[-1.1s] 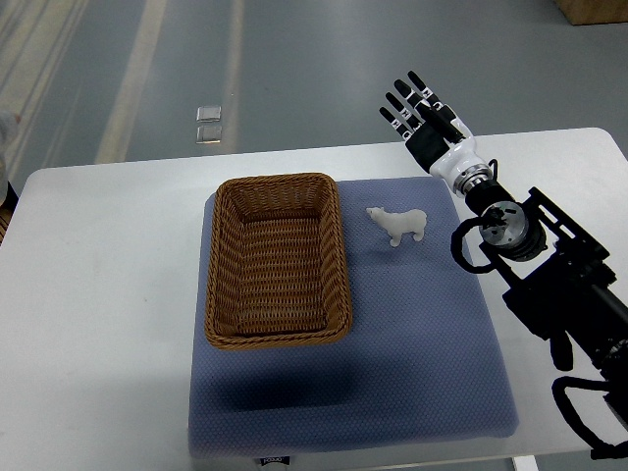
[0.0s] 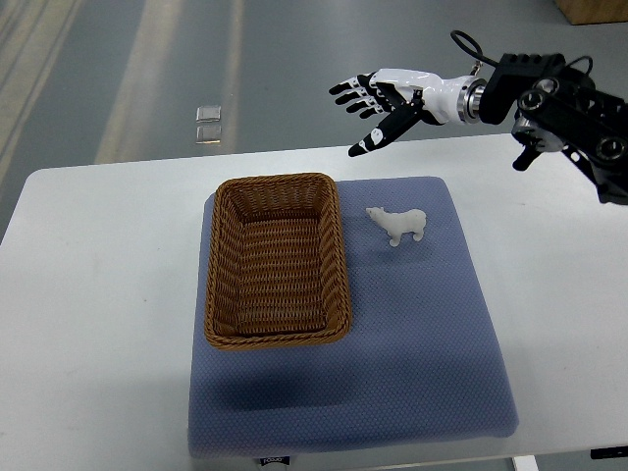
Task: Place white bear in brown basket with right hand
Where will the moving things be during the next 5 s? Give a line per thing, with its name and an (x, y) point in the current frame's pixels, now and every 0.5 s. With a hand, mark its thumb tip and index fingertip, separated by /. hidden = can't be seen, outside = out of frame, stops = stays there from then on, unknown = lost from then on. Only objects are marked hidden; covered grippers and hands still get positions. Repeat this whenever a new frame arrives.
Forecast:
white toy bear: (397, 225) (397, 225) (397, 225) (397, 225) (400, 220) (407, 147) (343, 134) (259, 182) (275, 218) (277, 232) (277, 242)
black and white robot hand: (351, 152)/(331, 91) (369, 181)/(345, 127) (387, 210)/(360, 162) (404, 239)/(375, 197) (398, 237)/(384, 200) (403, 166)/(392, 122) (343, 153)/(329, 107) (260, 201)/(245, 157) (272, 238)/(262, 197) (274, 246)/(259, 199) (274, 245)/(244, 188)

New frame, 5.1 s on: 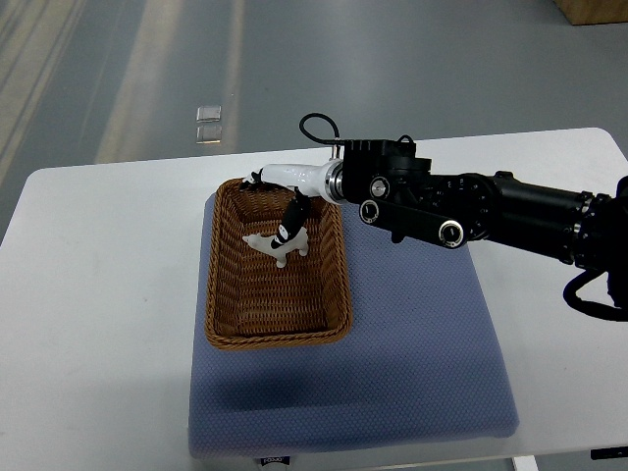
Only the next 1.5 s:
black and white robot hand: (274, 244)/(241, 185) (299, 141)/(302, 87) (395, 97)/(414, 67) (435, 97)/(434, 67)

